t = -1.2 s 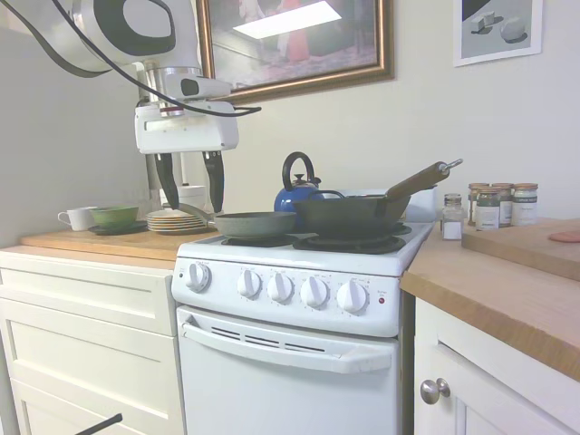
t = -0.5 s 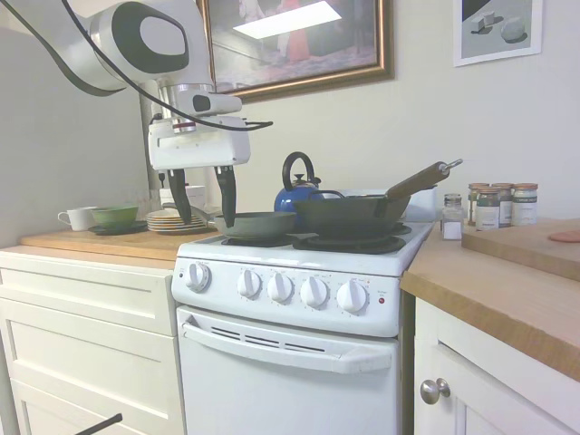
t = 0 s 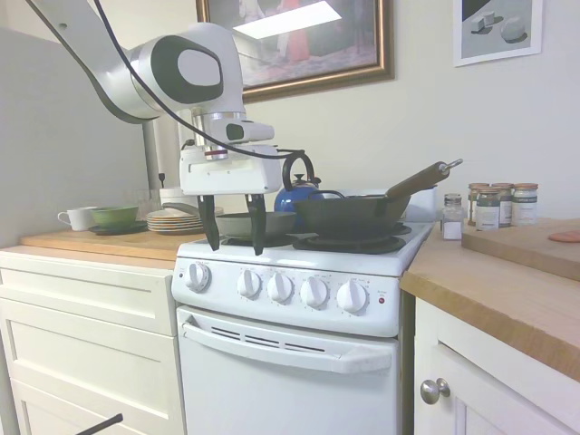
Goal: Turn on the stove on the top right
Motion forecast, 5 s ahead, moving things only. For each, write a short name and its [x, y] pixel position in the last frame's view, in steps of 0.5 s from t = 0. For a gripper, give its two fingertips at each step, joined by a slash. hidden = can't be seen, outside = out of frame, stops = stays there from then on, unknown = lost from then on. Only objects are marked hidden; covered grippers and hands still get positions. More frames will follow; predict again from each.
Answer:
gripper: [254, 249]/[219, 245] [278, 265]/[242, 261] [286, 276]/[261, 273] [288, 278]/[281, 277] [297, 279]/[297, 279] [311, 280]/[311, 280] [315, 283]/[315, 283] [315, 282]/[315, 282] [312, 281]/[312, 281] [300, 288]/[300, 288] [298, 290]/[298, 290]

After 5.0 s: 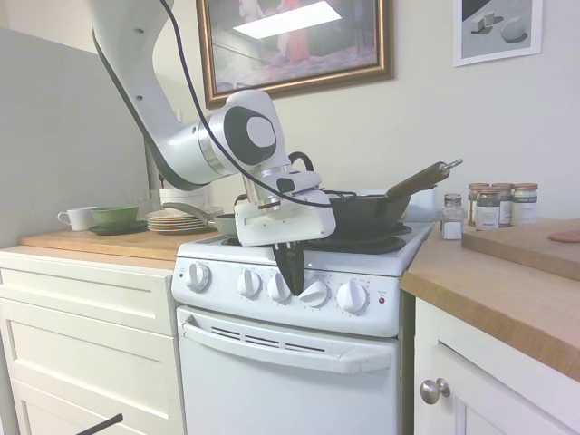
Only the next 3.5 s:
gripper: [298, 290]/[298, 290] [301, 296]/[301, 296] [304, 300]/[304, 300] [303, 301]/[303, 301] [287, 284]/[287, 284] [264, 254]/[264, 254] [256, 246]/[254, 246] [263, 243]/[247, 242]

